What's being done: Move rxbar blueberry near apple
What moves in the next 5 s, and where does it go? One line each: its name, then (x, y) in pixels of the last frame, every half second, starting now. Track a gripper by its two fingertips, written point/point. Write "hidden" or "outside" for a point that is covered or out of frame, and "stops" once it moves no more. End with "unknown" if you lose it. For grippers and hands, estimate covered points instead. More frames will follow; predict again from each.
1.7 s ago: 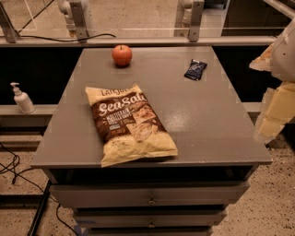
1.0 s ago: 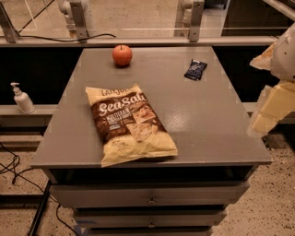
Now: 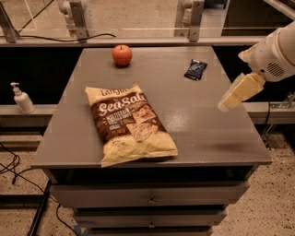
dark blue RXBAR blueberry bar: (195, 70) (195, 70) (195, 70) (195, 70) (195, 70) (195, 70) (195, 70) (196, 70) (198, 70) (194, 70) (189, 72)
robot gripper with yellow fingers: (221, 109)/(224, 100) (220, 105)/(223, 97) (210, 98)/(213, 91) (195, 89)/(198, 82) (181, 79)/(184, 74) (182, 78)/(186, 71) (184, 76)/(189, 69) (187, 75)/(191, 69) (191, 76)/(193, 71) (193, 71)/(194, 68) (183, 63)/(183, 60)

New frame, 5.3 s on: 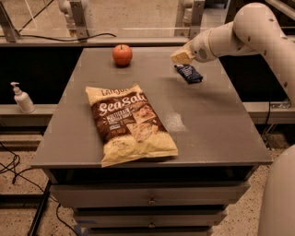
dark blue RXBAR blueberry bar: (189, 74) (189, 74) (189, 74) (189, 74) (189, 74) (188, 74) (188, 74) (187, 73) (186, 68) (182, 64) (181, 64)
robot gripper with yellow fingers: (173, 60)/(172, 57) (178, 64)/(178, 61) (192, 69)/(192, 66) (185, 76)/(188, 68) (181, 82)/(186, 69) (180, 85)/(185, 70) (178, 85)/(185, 71) (182, 75)/(184, 70) (182, 71)/(183, 66) (179, 66)/(180, 62) (177, 65)/(178, 61)

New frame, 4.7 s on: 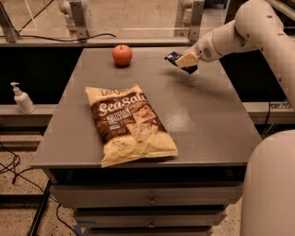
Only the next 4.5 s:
dark blue RXBAR blueberry bar: (181, 63) (180, 64) (172, 64) (159, 62) (147, 61) (145, 62) (144, 66) (142, 69) stops
robot gripper with yellow fingers: (177, 65)/(179, 60) (177, 66)/(178, 62) (168, 65)/(169, 61) (155, 64)/(156, 60) (142, 63)/(142, 59) (140, 64)/(141, 60) (139, 65)/(140, 61) (135, 69)/(139, 61) (138, 69)/(144, 58) (153, 62)/(158, 53)

